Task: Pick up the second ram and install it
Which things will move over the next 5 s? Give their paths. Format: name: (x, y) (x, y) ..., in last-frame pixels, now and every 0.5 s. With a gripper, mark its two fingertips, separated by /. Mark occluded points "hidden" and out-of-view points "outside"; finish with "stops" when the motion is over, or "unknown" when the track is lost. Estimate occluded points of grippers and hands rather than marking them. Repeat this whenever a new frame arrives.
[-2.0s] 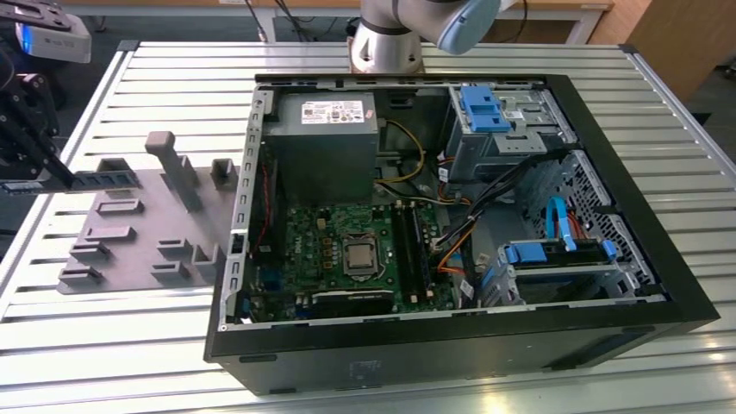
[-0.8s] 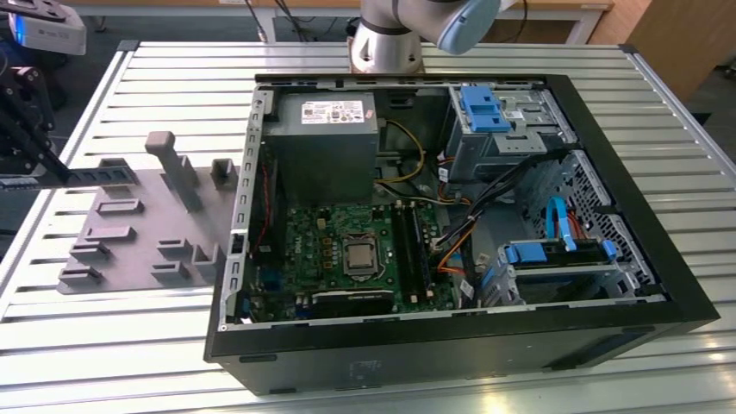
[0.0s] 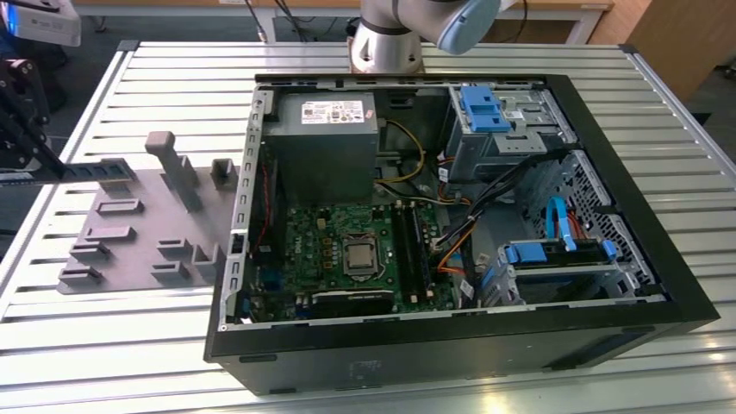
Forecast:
blue RAM stick: (52, 174) (49, 171) (46, 168) (44, 166) (42, 163) (40, 159) (37, 156) (35, 153) (32, 150) (29, 147) (27, 143)
gripper: (61, 178)/(59, 181) (58, 176)/(57, 178) (56, 173)/(54, 176) (53, 170)/(52, 173) (51, 168)/(49, 171) (48, 165)/(47, 168) (46, 162)/(44, 165) (43, 160)/(42, 163) (41, 157)/(39, 160) (38, 154)/(36, 157) (34, 150)/(33, 153)

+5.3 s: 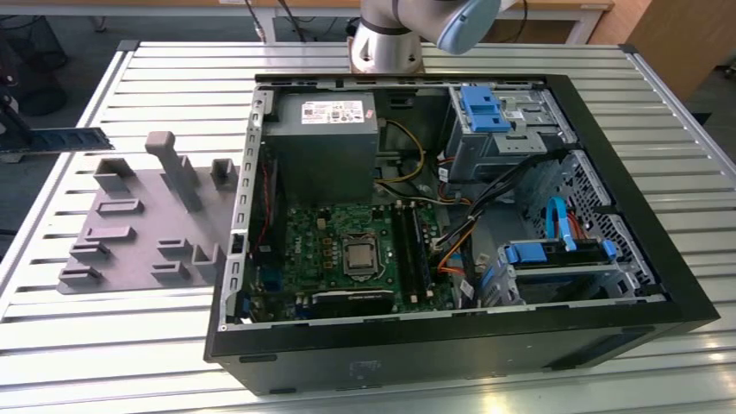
blue RAM stick: (25, 141) (24, 139) (23, 138) (24, 138) (27, 138) (29, 138) (31, 137) (34, 137) (36, 137) stops
gripper: (32, 147)/(30, 150) (29, 145)/(28, 148) (29, 144)/(28, 147) (30, 144)/(28, 147) (32, 144)/(30, 147) (34, 144)/(33, 147) (37, 144)/(35, 147) (40, 144)/(38, 147) (43, 144)/(41, 147) stops

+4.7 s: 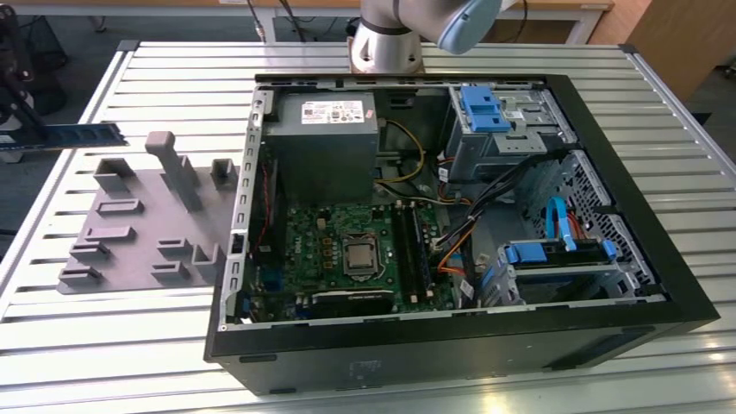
blue RAM stick: (40, 137) (43, 137) (46, 137) (48, 137) (50, 137) (52, 137) (55, 137) (58, 137) (61, 137) (64, 137) (67, 137)
gripper: (47, 144)/(45, 147) (49, 144)/(48, 147) (52, 144)/(51, 147) (55, 144)/(53, 147) (57, 144)/(56, 147) (60, 144)/(58, 147) (62, 144)/(60, 147) (65, 144)/(63, 147) (67, 144)/(66, 147) stops

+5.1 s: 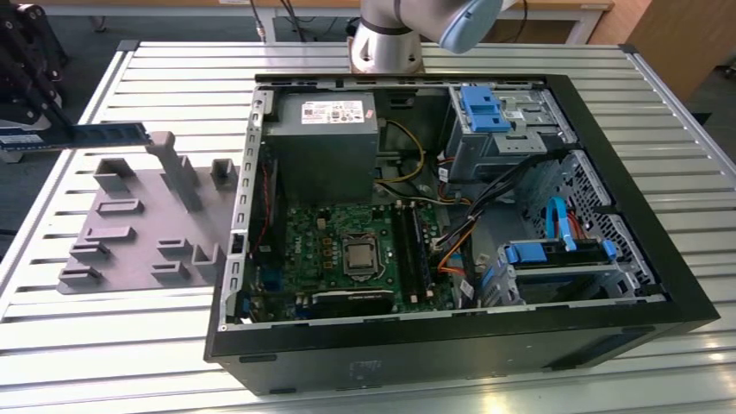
blue RAM stick: (68, 137) (71, 137) (74, 136) (76, 136) (78, 136) (81, 136) (84, 136) (86, 136) (89, 136) (92, 136) (95, 136)
gripper: (73, 144)/(72, 147) (76, 144)/(74, 147) (78, 144)/(77, 147) (81, 144)/(79, 146) (84, 144)/(82, 146) (86, 143)/(85, 146) (89, 143)/(88, 146) (92, 143)/(91, 146) (95, 143)/(93, 146) stops

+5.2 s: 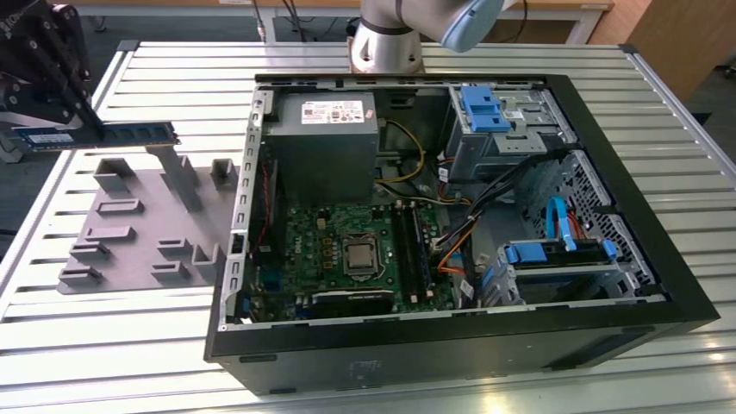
blue RAM stick: (97, 136) (99, 136) (102, 136) (105, 136) (108, 136) (112, 136) (115, 136) (119, 135) (123, 135) (127, 135) (130, 135)
gripper: (101, 143)/(100, 146) (104, 143)/(103, 146) (107, 143)/(106, 146) (111, 143)/(109, 146) (114, 143)/(113, 146) (117, 143)/(115, 146) (120, 143)/(119, 146) (123, 143)/(122, 146) (127, 143)/(125, 146) (130, 143)/(129, 146) (133, 143)/(132, 146)

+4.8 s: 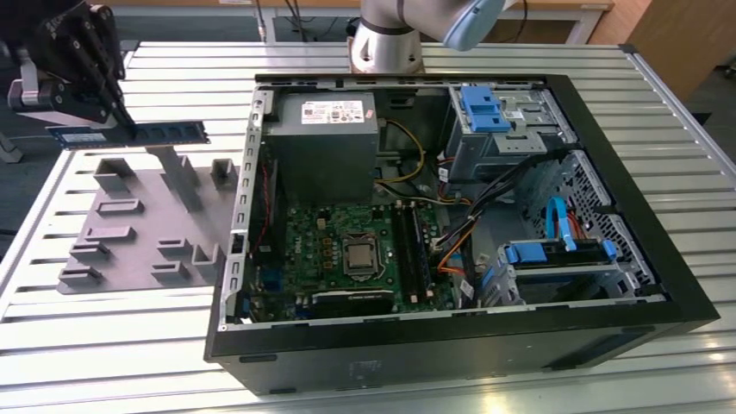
blue RAM stick: (129, 135) (132, 135) (136, 135) (140, 135) (143, 135) (147, 135) (151, 135) (155, 135) (159, 135) (162, 134) (166, 134)
gripper: (132, 143)/(131, 146) (136, 143)/(135, 146) (140, 143)/(139, 146) (143, 143)/(142, 145) (147, 142)/(146, 145) (151, 142)/(150, 145) (154, 142)/(153, 145) (158, 142)/(157, 145) (161, 142)/(160, 145) (165, 142)/(164, 145) (168, 142)/(168, 145)

